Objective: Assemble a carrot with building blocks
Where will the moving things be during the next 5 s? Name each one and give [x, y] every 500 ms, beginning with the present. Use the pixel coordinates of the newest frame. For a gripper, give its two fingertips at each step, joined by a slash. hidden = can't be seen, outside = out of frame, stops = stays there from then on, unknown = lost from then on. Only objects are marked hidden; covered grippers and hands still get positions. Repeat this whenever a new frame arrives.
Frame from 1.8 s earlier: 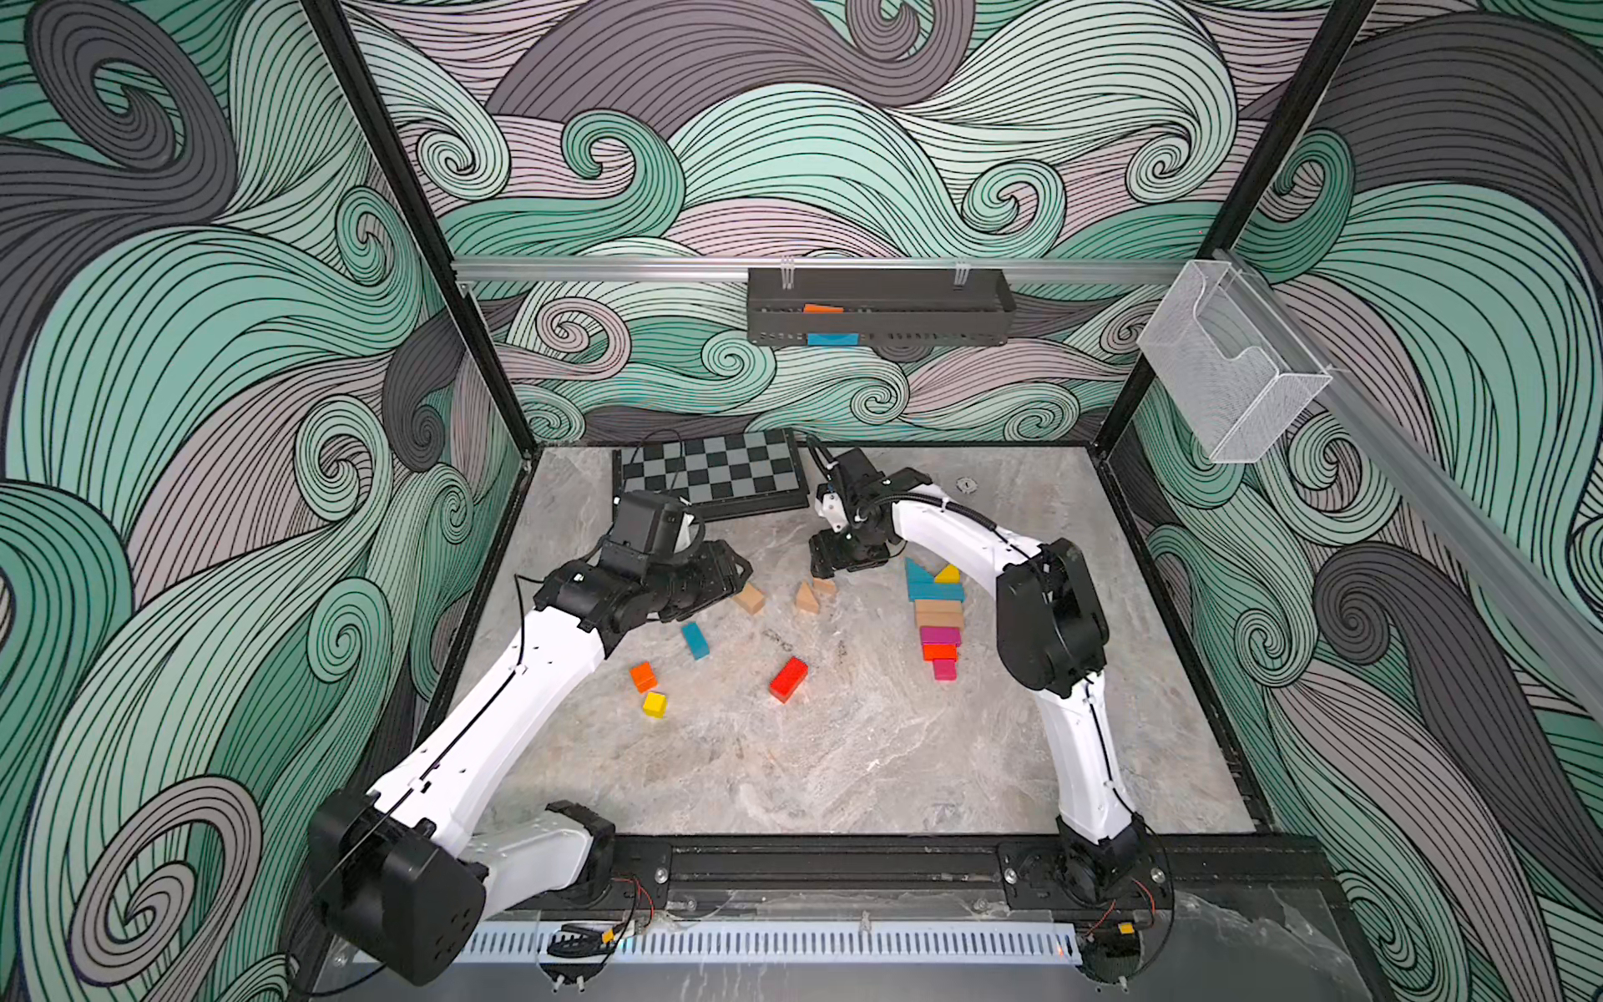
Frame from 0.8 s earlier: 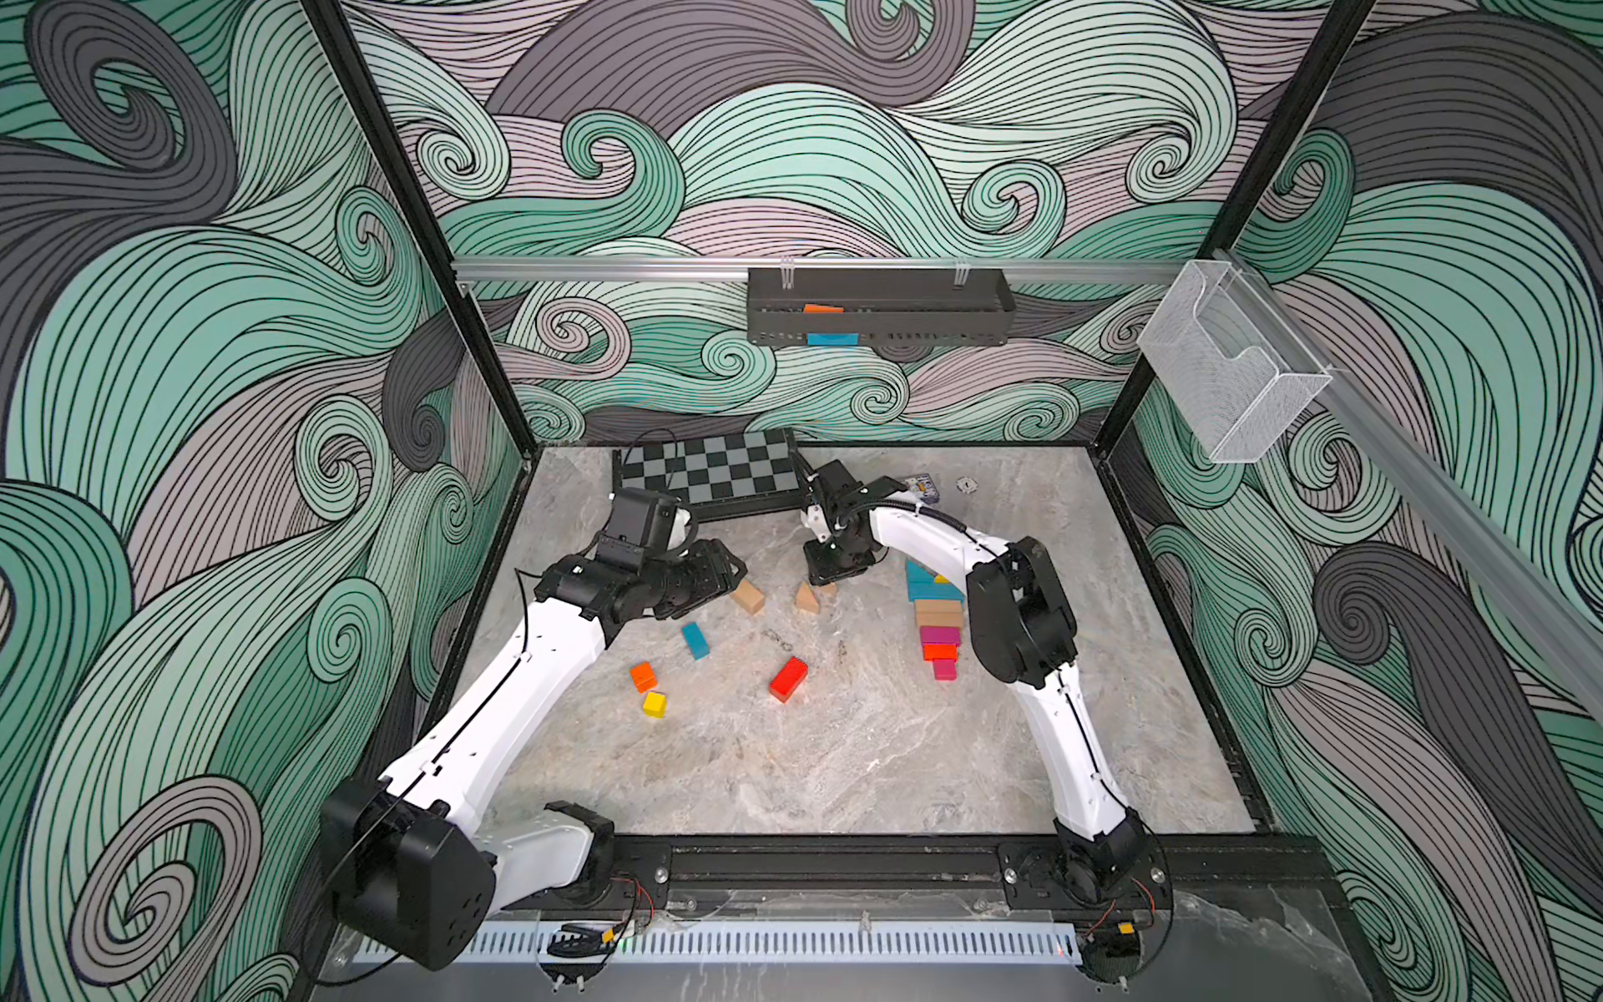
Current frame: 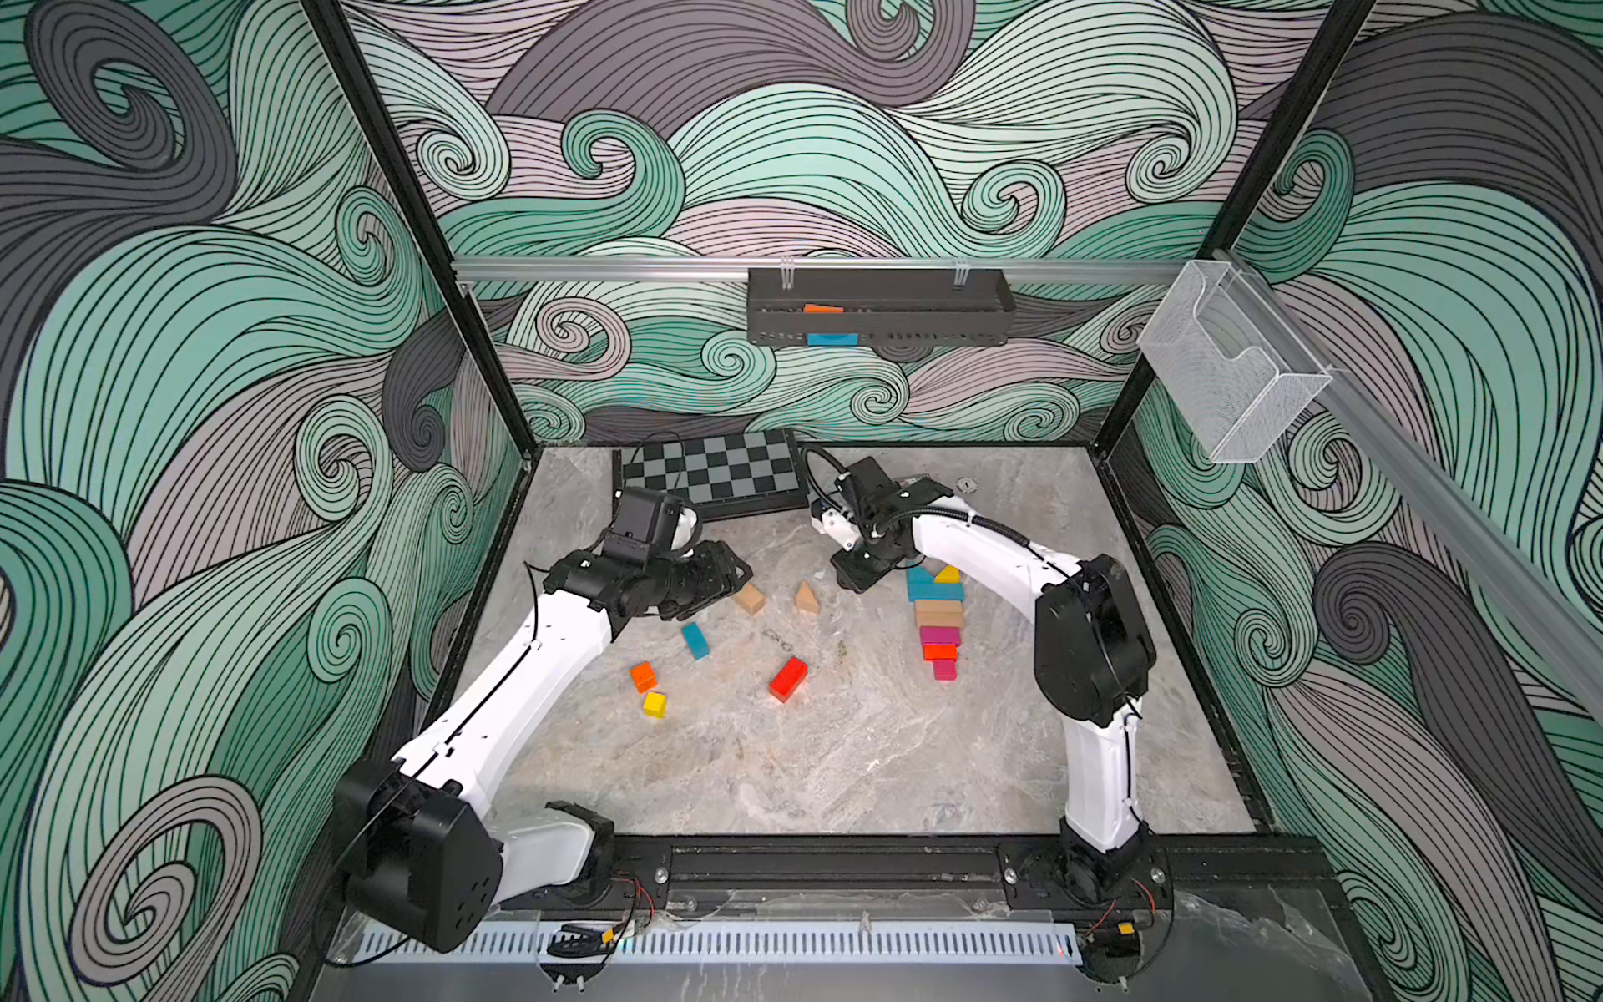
robot's right gripper: [842, 584]/[854, 574] [845, 607]/[855, 596] [836, 614]/[845, 601] [832, 625]/[857, 594] [850, 602]/[855, 599] [862, 631]/[864, 631] [863, 603]/[865, 602] [872, 600]/[874, 600] [855, 628]/[857, 628] [856, 604]/[858, 604] [855, 595]/[857, 594]

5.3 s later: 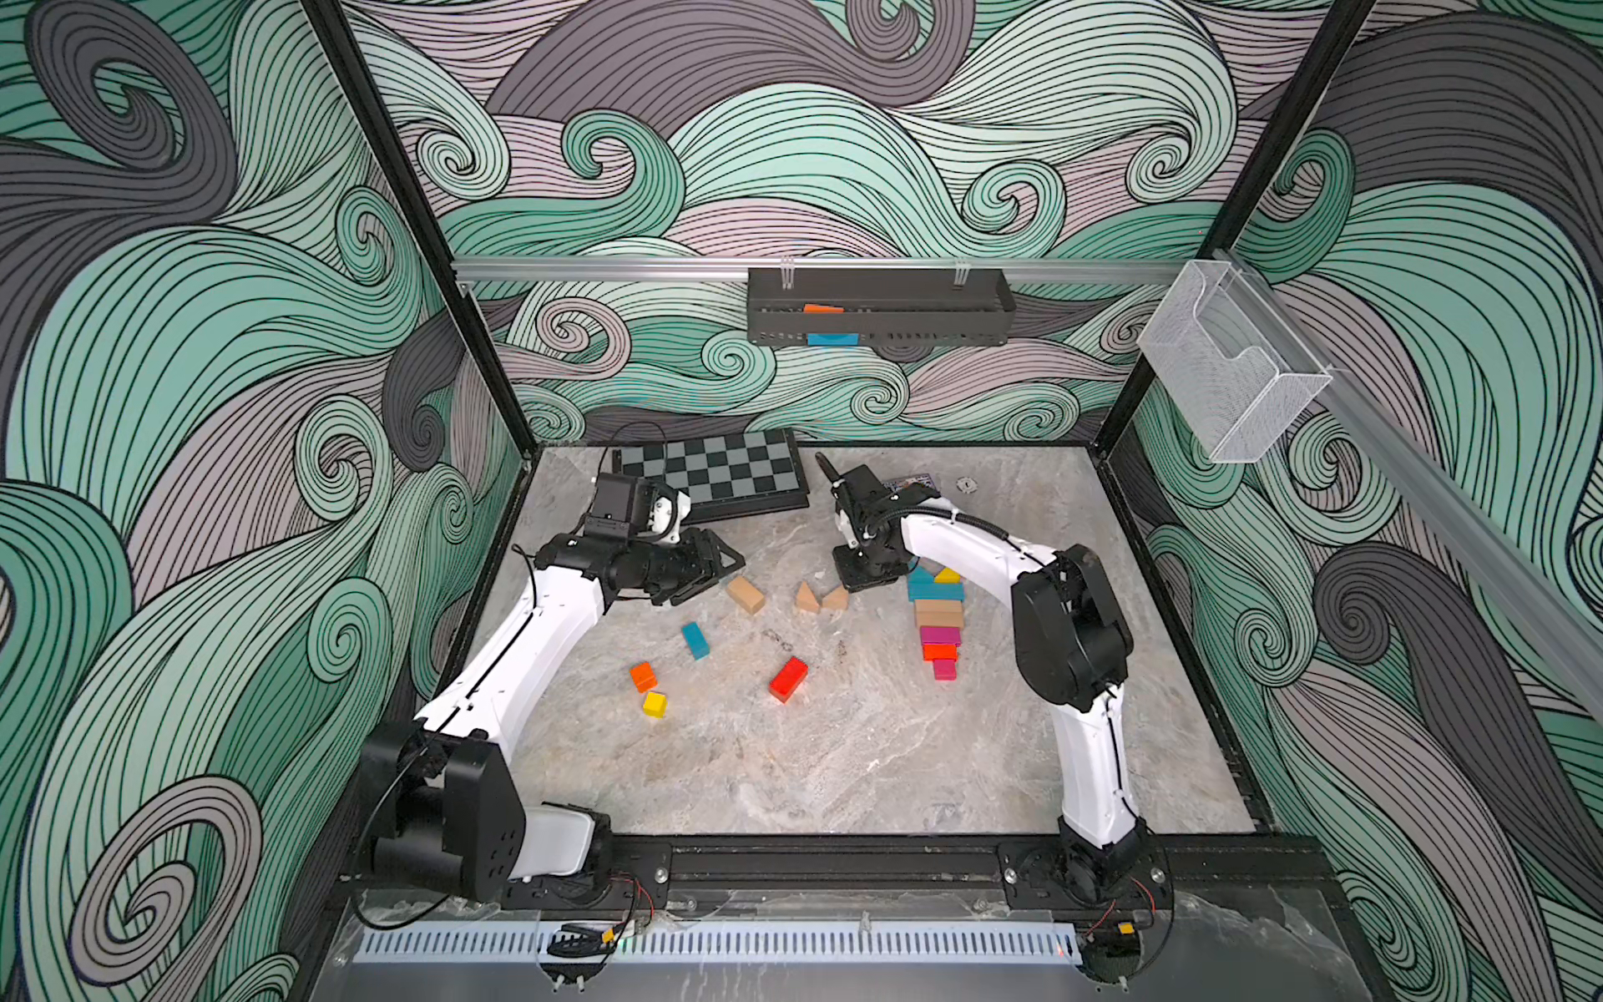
red rectangular block: [786, 676] [786, 676] [786, 676] [786, 676] [786, 676] hidden hidden hidden [817, 638] [824, 628] [822, 618]
robot's left gripper: [717, 579]/[742, 562] [687, 585]/[713, 566] [679, 604]/[706, 584] [675, 604]/[702, 583] [660, 595]/[686, 571] [661, 589]/[686, 565] [661, 589]/[687, 566] [666, 589]/[690, 567] stops
robot's right gripper: [845, 586]/[864, 581] [746, 598]/[776, 578] [740, 606]/[765, 584] [736, 623]/[773, 588] [777, 665]/[817, 623] [780, 710]/[819, 665] [777, 697]/[805, 667] [780, 666]/[812, 646] [798, 643]/[834, 635] [804, 628]/[840, 627] [804, 619]/[839, 619]

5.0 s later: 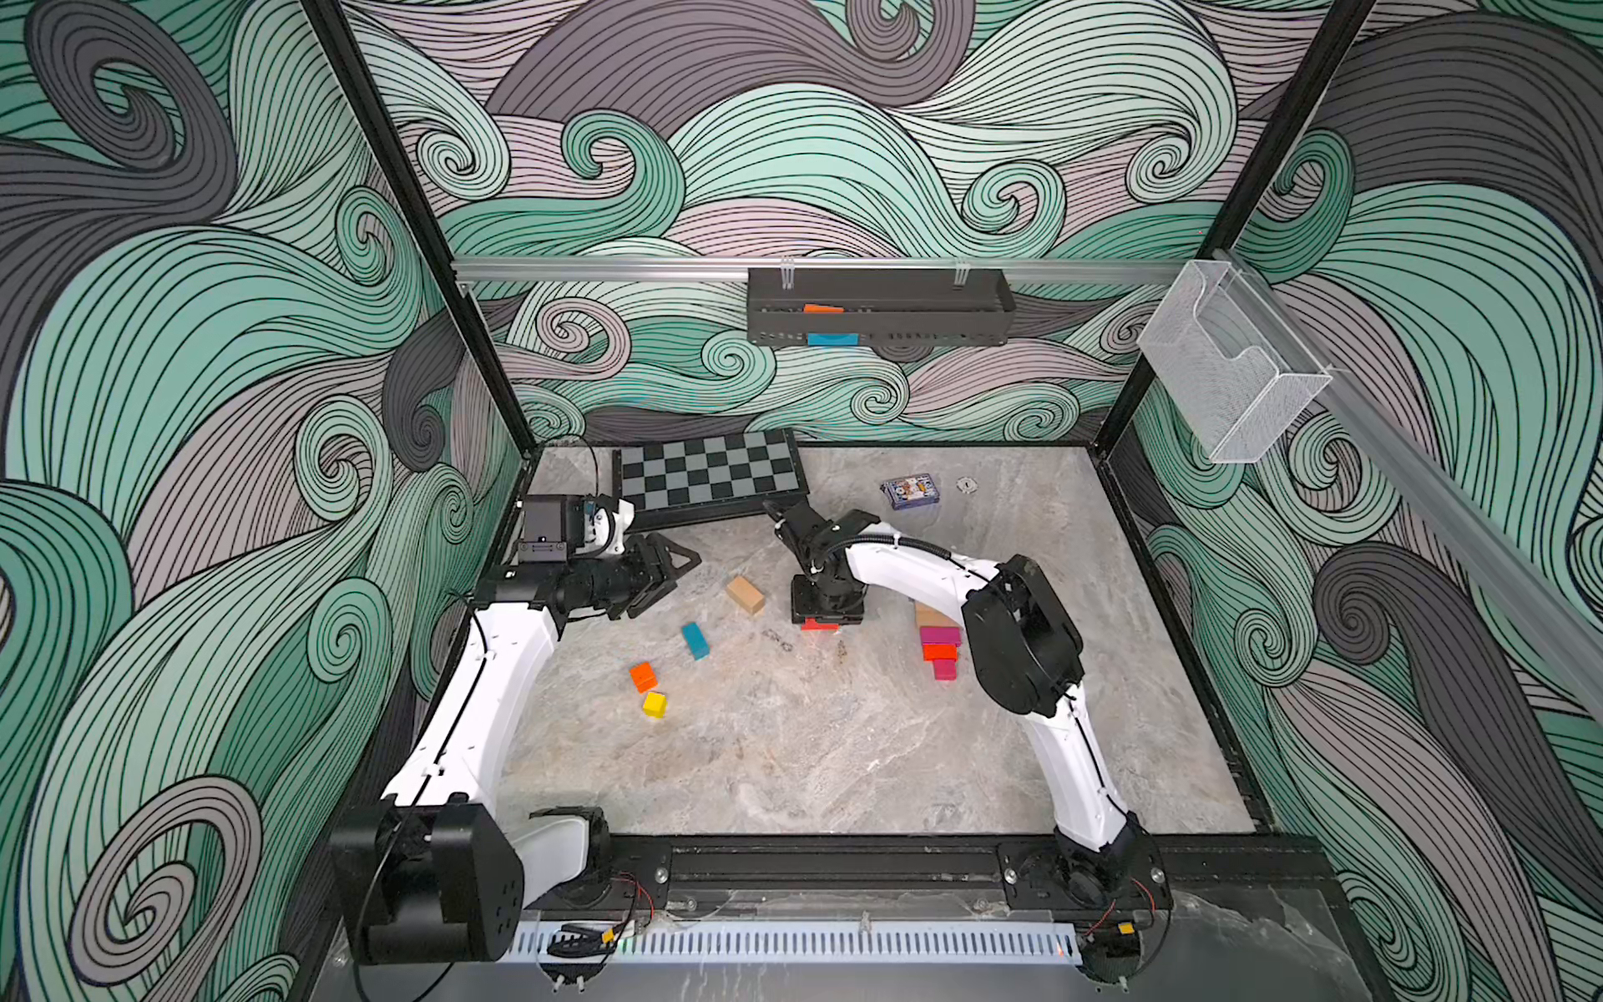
robot's left gripper: [675, 582]/[698, 559] [675, 581]/[698, 559] [675, 580]/[698, 557] [676, 579]/[699, 557] [696, 583]/[724, 568] [714, 599]/[750, 605] [722, 580]/[761, 602] [727, 575]/[763, 601] [732, 581]/[762, 602] [730, 591]/[760, 606] [783, 624]/[822, 625]
robot's right gripper: [803, 619]/[839, 620] [805, 610]/[840, 611] [805, 610]/[840, 611] [795, 616]/[849, 617] [812, 582]/[871, 577] [856, 600]/[915, 589] [879, 600]/[936, 594] stops

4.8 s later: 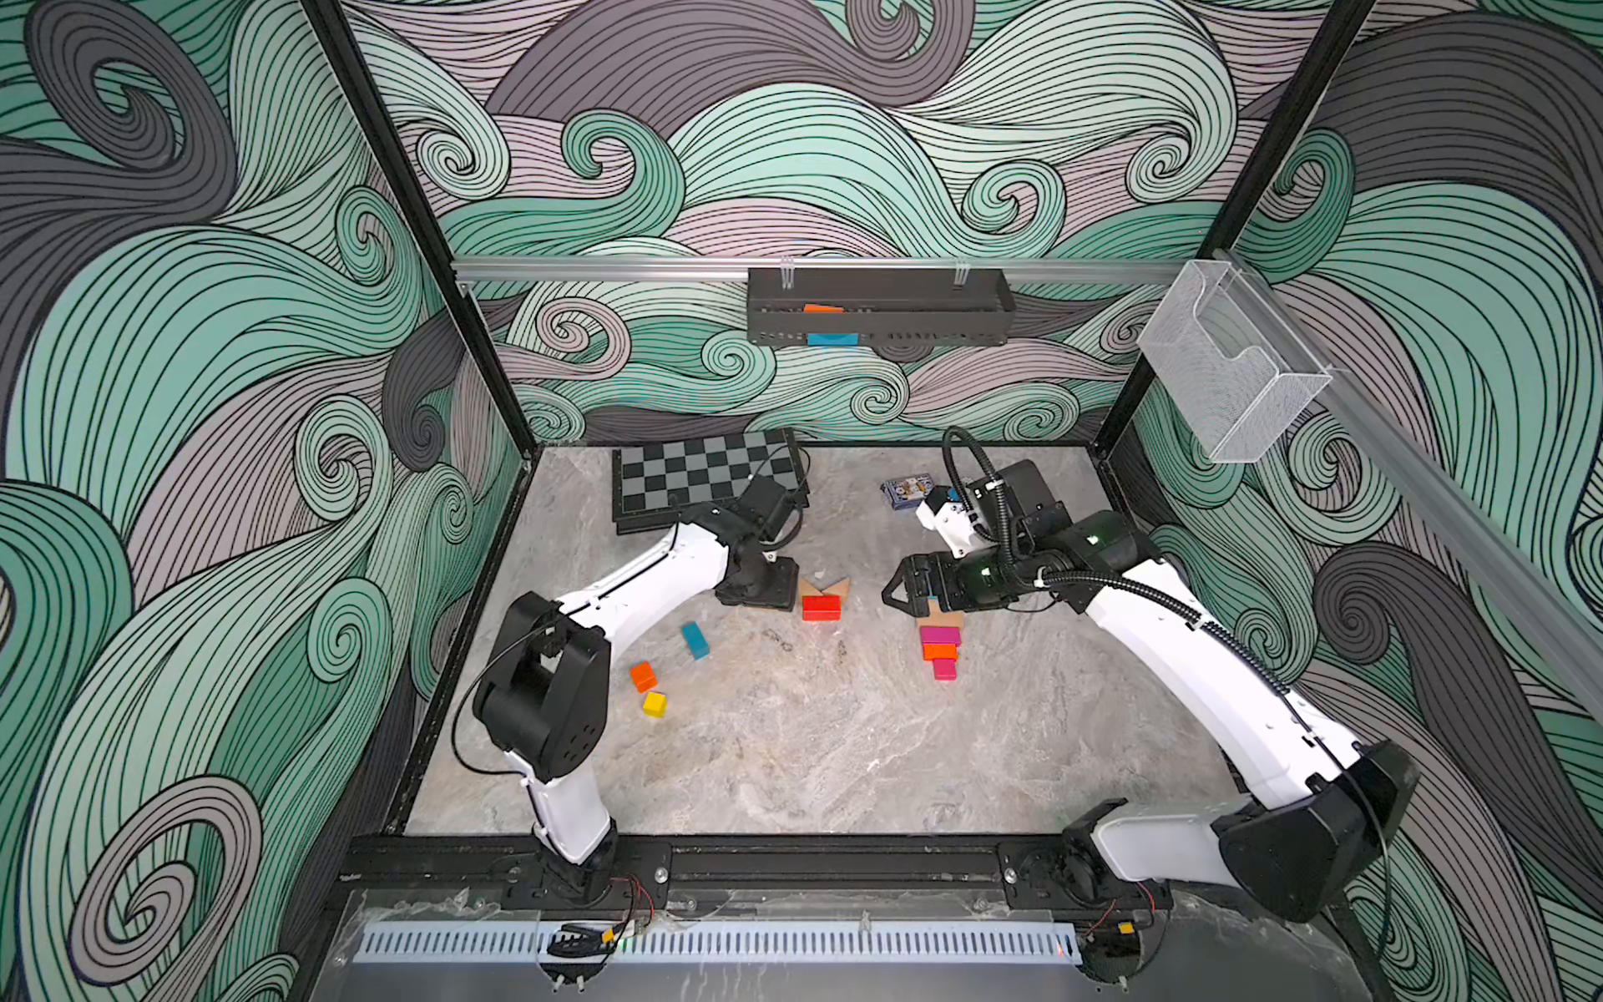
robot's left gripper: [755, 598]/[792, 601] [792, 641]/[830, 640] [803, 640]/[840, 641] [808, 629]/[845, 630] [804, 628]/[846, 629] [794, 621]/[854, 624] [735, 585]/[800, 594] [659, 655]/[713, 648] [679, 647]/[714, 639] [693, 644]/[709, 641] [785, 657]/[800, 665]
robot's right gripper: [885, 598]/[939, 594] [894, 615]/[946, 609] stops

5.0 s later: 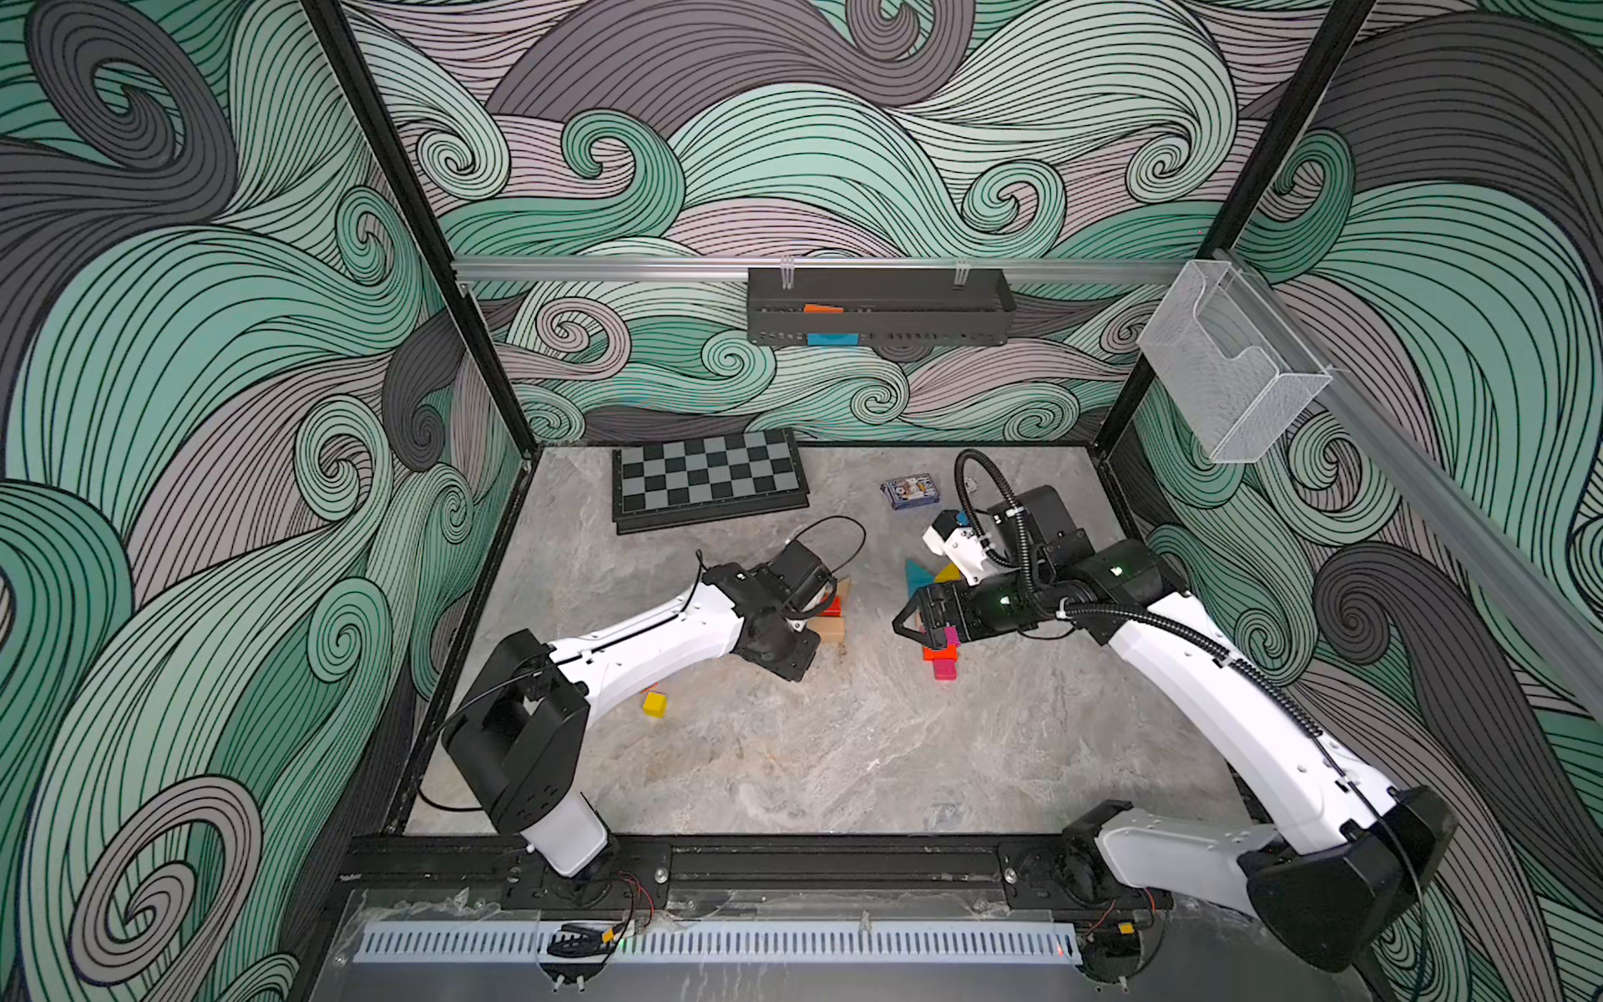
robot's left gripper: [783, 656]/[798, 663] [817, 667]/[829, 678] [815, 670]/[833, 692] [794, 629]/[827, 655] [693, 600]/[733, 594] [685, 614]/[724, 604] [664, 618]/[715, 603] [659, 619]/[715, 602] [660, 617]/[718, 599] [656, 615]/[719, 592] [643, 641]/[692, 613]
robot's right gripper: [896, 627]/[945, 617] [896, 625]/[947, 617] [896, 625]/[947, 617] [895, 626]/[944, 618] [844, 698]/[850, 695] [824, 713]/[826, 712] [810, 686]/[812, 684] [822, 675]/[825, 673] [830, 676]/[838, 671] [837, 670]/[842, 666] [818, 660]/[845, 643]

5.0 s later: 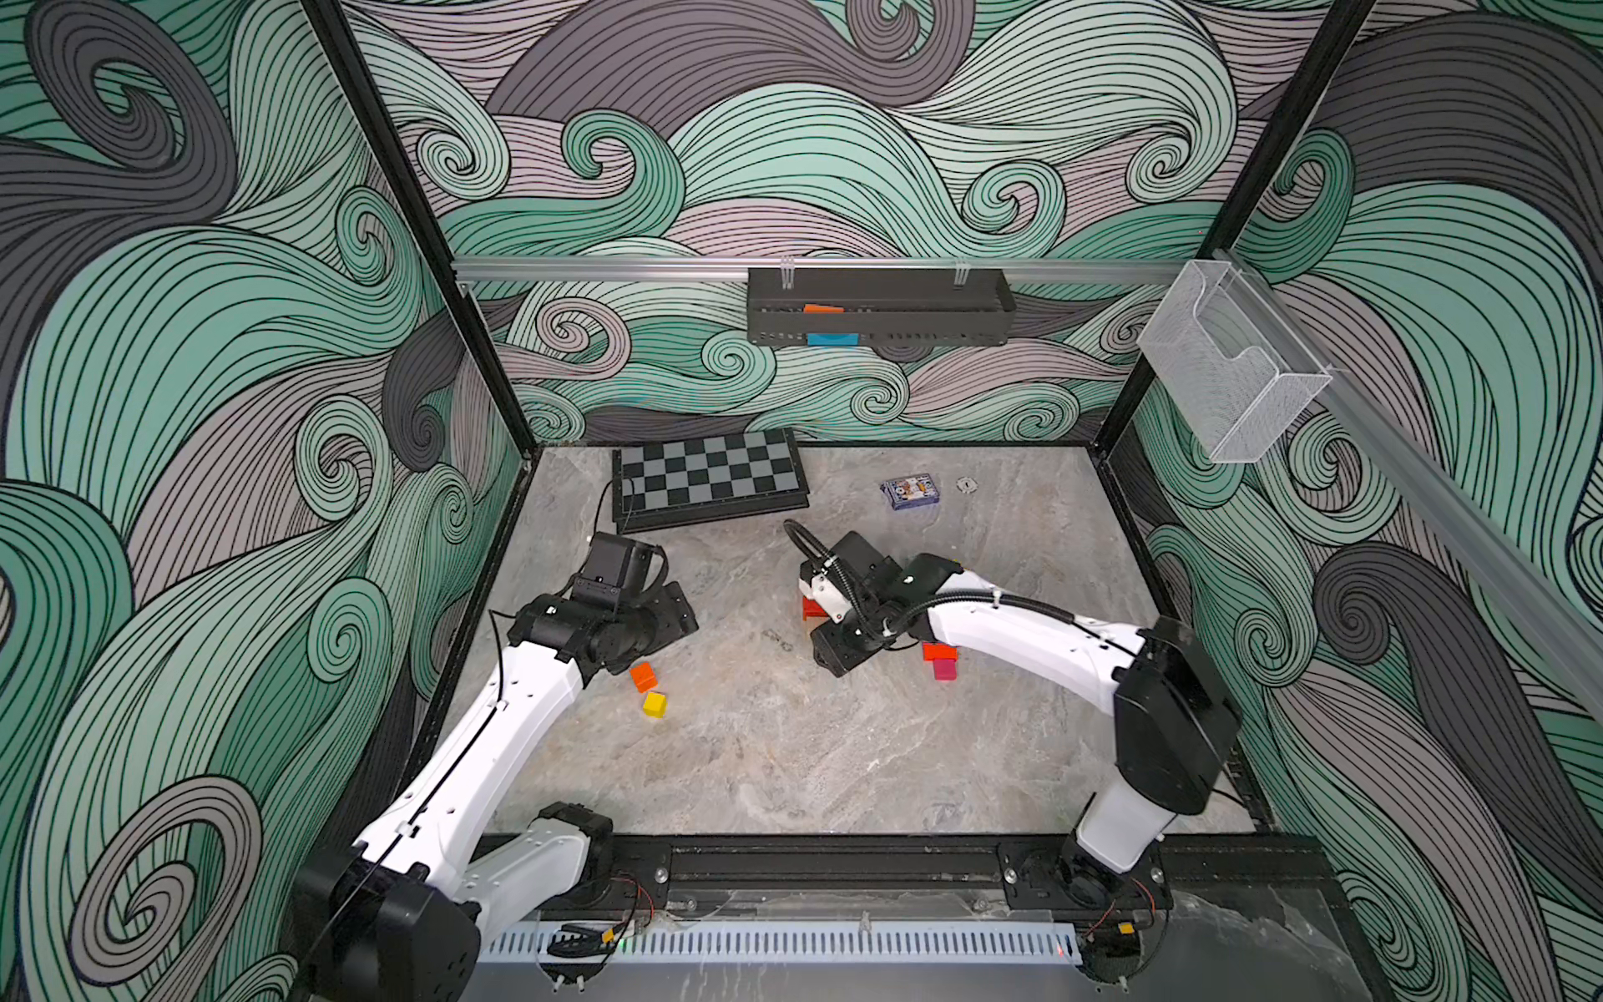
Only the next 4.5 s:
small orange block: [644, 676] [644, 676] hidden hidden hidden hidden [827, 681] stops
robot's left gripper: [643, 641]/[692, 613] [628, 685]/[687, 647] [630, 698]/[675, 670] [631, 699]/[659, 683] [636, 686]/[655, 677] [762, 662]/[782, 659] [823, 684]/[842, 683] [820, 684]/[850, 683] [792, 674]/[834, 672] [659, 708]/[699, 682]
robot's right gripper: [818, 660]/[845, 643] [813, 654]/[862, 624] [825, 648]/[875, 620] [829, 648]/[879, 621] [833, 647]/[883, 619] [859, 632]/[911, 606] [876, 645]/[930, 619] [884, 647]/[938, 622] stops

